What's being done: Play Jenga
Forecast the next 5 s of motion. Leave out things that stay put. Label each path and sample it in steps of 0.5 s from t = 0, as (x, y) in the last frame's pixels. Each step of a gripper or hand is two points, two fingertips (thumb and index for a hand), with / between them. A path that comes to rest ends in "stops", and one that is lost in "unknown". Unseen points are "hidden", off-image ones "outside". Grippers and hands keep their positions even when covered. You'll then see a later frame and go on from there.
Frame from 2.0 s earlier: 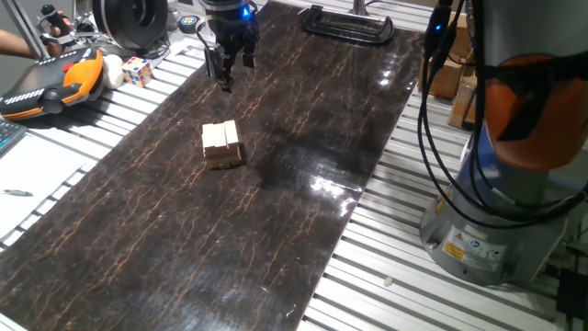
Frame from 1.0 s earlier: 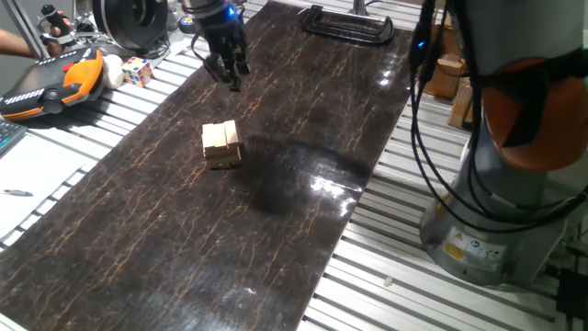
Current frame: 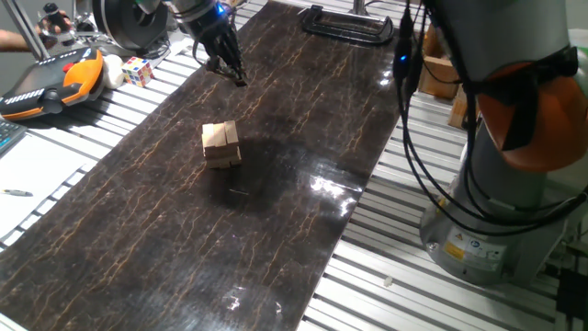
operator's hand: (55, 28)/(68, 19) outside outside outside outside outside outside outside outside (30, 6)/(43, 7) (30, 8)/(45, 11)
gripper: (243, 82)/(243, 82) (242, 83)/(242, 83) (242, 83)/(242, 83) (225, 91)/(228, 88) (213, 99)/(216, 95) (209, 103)/(216, 95) (208, 103)/(217, 95) (207, 103)/(217, 96) (205, 104)/(215, 97) (203, 112)/(212, 105) (202, 118)/(212, 110)

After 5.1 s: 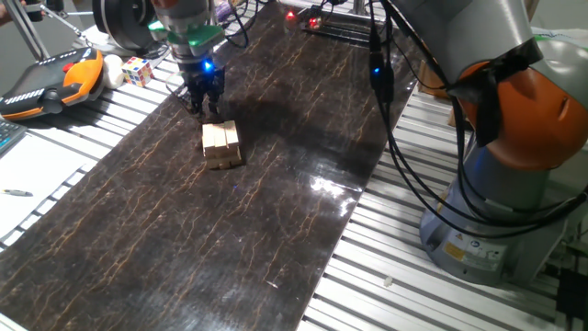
gripper: (202, 120)/(212, 112) (202, 124)/(213, 116) (202, 130)/(214, 121) stops

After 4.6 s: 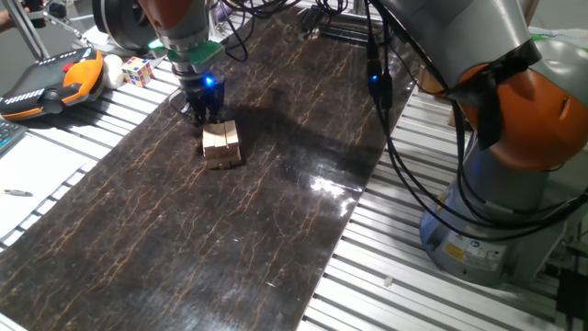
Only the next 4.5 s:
gripper: (206, 131)/(213, 125) (206, 131)/(213, 124) (206, 130)/(213, 124) (207, 128)/(214, 121) (208, 124)/(215, 117) (208, 117)/(216, 109) (208, 107)/(215, 101) (218, 93)/(218, 93) (221, 89)/(221, 89) (225, 91)/(225, 91)

